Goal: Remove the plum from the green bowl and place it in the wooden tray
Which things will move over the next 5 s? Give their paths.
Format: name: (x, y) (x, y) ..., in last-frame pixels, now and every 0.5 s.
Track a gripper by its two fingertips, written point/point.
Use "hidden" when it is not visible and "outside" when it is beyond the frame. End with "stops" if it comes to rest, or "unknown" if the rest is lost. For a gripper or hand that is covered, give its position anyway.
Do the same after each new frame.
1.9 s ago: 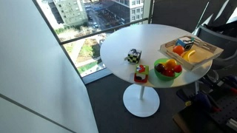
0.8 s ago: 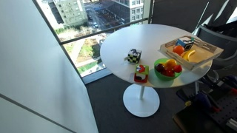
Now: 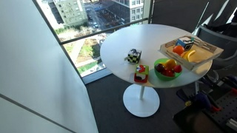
gripper: (235, 23)/(231, 30) (223, 20)/(218, 27) (212, 19)/(204, 24) (209, 19)/(200, 23) (209, 19)/(200, 24) (202, 23)/(194, 28) (192, 28)/(186, 35) (185, 34)/(180, 41) (177, 37)/(175, 45) (175, 38)/(173, 46) (175, 38)/(173, 47)

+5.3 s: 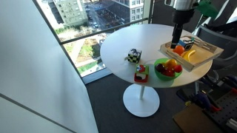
gripper: (175, 40)/(173, 48) (172, 43)/(171, 51) (169, 45)/(168, 54) (169, 51)/(169, 61) (167, 55)/(166, 65) (165, 56)/(165, 66) (165, 57)/(165, 67) (164, 57)/(164, 67) (162, 58)/(162, 68) (161, 60)/(161, 70) (160, 60)/(160, 70)

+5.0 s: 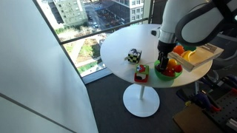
dark purple plum: (160, 68) (160, 68) (160, 68) (160, 67) (160, 67) (160, 64) (160, 62) (161, 59) (169, 53) (178, 46) (186, 40)
gripper: (160, 60)/(160, 70) (158, 61)/(159, 71) (159, 60)/(159, 71) (159, 60)/(160, 70) (159, 62)/(160, 70) (159, 63)/(159, 70) (159, 61)/(159, 67) (161, 57)/(161, 63) (169, 51)/(168, 56) (179, 44)/(177, 48) (189, 39)/(185, 42)

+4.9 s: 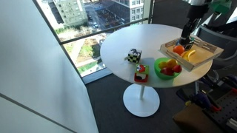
dark purple plum: (184, 41) (193, 36) (200, 33) (200, 33) (200, 34) (200, 35) (198, 38) (196, 42) (193, 44) (191, 46) (181, 53)
gripper: (186, 40)/(183, 44) (196, 35)/(191, 38) (204, 32)/(198, 35) (204, 33)/(198, 36) (204, 33)/(198, 36) (204, 34)/(198, 37) (202, 38)/(195, 40) (199, 42)/(193, 44) (196, 43)/(190, 46) (194, 45)/(188, 48) (196, 44)/(186, 49)

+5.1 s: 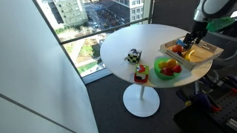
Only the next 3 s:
gripper: (197, 44)/(186, 48) (197, 41)/(187, 46) (203, 36)/(191, 40) (210, 29)/(198, 34) (218, 21)/(206, 26) (226, 13)/(214, 19) (230, 6)/(218, 11)

